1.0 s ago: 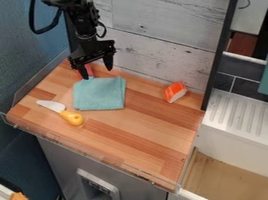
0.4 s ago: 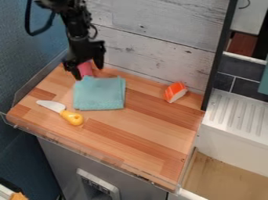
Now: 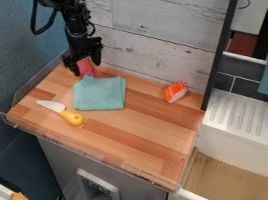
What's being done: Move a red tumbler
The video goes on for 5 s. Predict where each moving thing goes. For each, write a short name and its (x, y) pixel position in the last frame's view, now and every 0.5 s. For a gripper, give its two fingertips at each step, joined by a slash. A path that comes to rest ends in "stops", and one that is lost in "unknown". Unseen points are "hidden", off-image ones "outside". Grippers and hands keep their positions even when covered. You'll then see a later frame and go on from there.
red tumbler: (85, 68) (82, 70) (80, 72) (78, 69) (76, 63) (79, 60) (107, 83) (122, 104) (126, 115) (124, 116) (123, 116)
black robot gripper: (78, 76)/(98, 65) (74, 77)/(93, 68) (72, 81)/(90, 73) (71, 78)/(88, 71) (69, 73)/(87, 63) (73, 72)/(93, 61) (98, 94)/(121, 84) (112, 113)/(135, 106) (116, 124)/(138, 118) (114, 126)/(137, 119) (110, 119)/(135, 109)

